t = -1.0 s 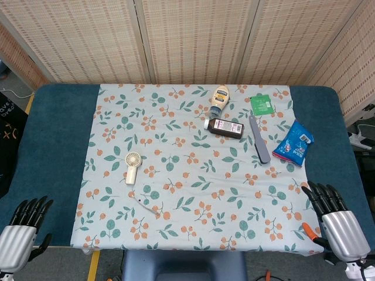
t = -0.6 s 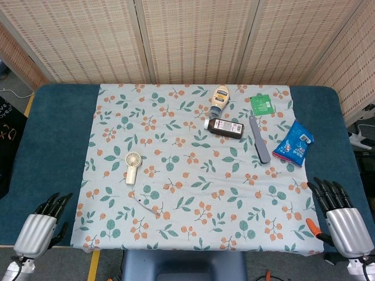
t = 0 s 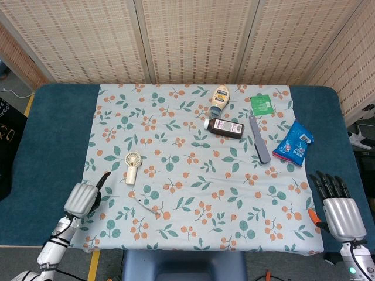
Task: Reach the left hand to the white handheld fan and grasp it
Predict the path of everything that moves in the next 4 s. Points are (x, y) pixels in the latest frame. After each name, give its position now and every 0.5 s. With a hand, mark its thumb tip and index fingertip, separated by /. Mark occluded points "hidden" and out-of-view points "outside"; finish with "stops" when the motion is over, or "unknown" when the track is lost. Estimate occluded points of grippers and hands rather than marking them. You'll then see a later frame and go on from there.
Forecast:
left robot hand: (99, 193)/(110, 172) (112, 186)/(123, 167) (118, 185)/(129, 167) (120, 186)/(130, 167) (120, 187)/(131, 168) (120, 188)/(131, 168) (120, 188)/(131, 168) (117, 188)/(129, 168) (115, 187)/(126, 165)

